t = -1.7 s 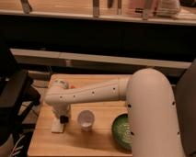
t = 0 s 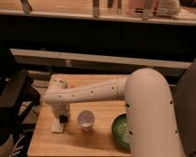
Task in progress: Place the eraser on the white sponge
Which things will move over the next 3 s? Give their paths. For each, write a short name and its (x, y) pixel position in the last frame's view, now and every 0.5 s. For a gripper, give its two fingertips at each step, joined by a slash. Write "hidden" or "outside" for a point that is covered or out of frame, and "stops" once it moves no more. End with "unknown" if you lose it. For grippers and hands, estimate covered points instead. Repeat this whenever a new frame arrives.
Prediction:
robot's right gripper: (65, 118)/(62, 118) (65, 118)/(61, 119) (65, 118)/(60, 119) (64, 118)/(61, 118) (67, 118)/(58, 119) (71, 117)/(51, 121) (71, 117)/(50, 121)

